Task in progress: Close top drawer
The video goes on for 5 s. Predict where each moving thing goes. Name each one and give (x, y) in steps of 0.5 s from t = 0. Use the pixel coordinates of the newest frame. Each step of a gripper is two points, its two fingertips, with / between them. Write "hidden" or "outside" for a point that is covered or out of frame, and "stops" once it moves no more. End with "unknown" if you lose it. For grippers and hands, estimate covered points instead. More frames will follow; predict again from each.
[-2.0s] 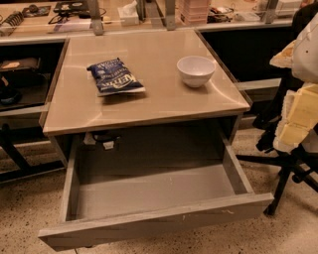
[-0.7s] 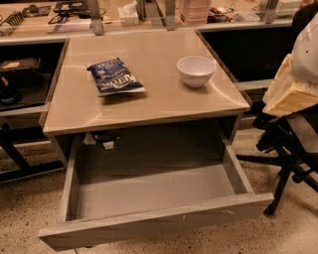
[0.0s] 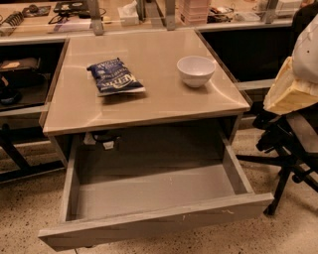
robot gripper with yellow fingers: (266, 100)/(266, 108) (282, 141)/(283, 148) (288, 189)/(289, 194) (282, 201)/(284, 207) (269, 211)/(270, 216) (251, 219)/(252, 224) (234, 227)/(235, 232) (227, 221)/(228, 227) (222, 215)/(223, 220) stops

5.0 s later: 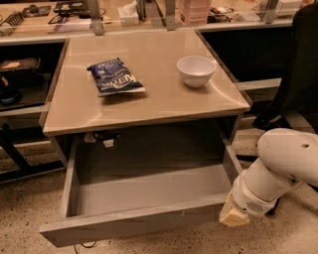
gray wooden drawer: (155, 178) (153, 171) (151, 163) (151, 163) (151, 163) (151, 163) (150, 161) (150, 158) (150, 158) (149, 153) (148, 147)
robot gripper with yellow fingers: (221, 213)/(222, 219) (224, 200)/(225, 235) (227, 186)/(227, 252) (223, 198)/(223, 239) (219, 204)/(219, 222) (212, 199)/(213, 205) (200, 183)/(201, 189) (201, 183)/(202, 189) (201, 183)/(202, 189) (203, 168)/(204, 209) (204, 161)/(205, 214)

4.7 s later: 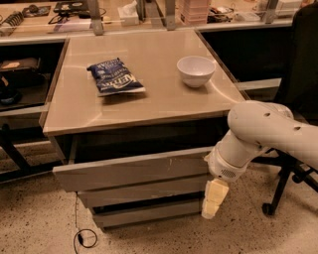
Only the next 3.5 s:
robot gripper with yellow fingers: (205, 158)/(206, 216) (204, 163)/(204, 212) (201, 166)/(201, 202) (198, 167)/(198, 188) (194, 169)/(195, 174) (191, 163)/(192, 168) stops

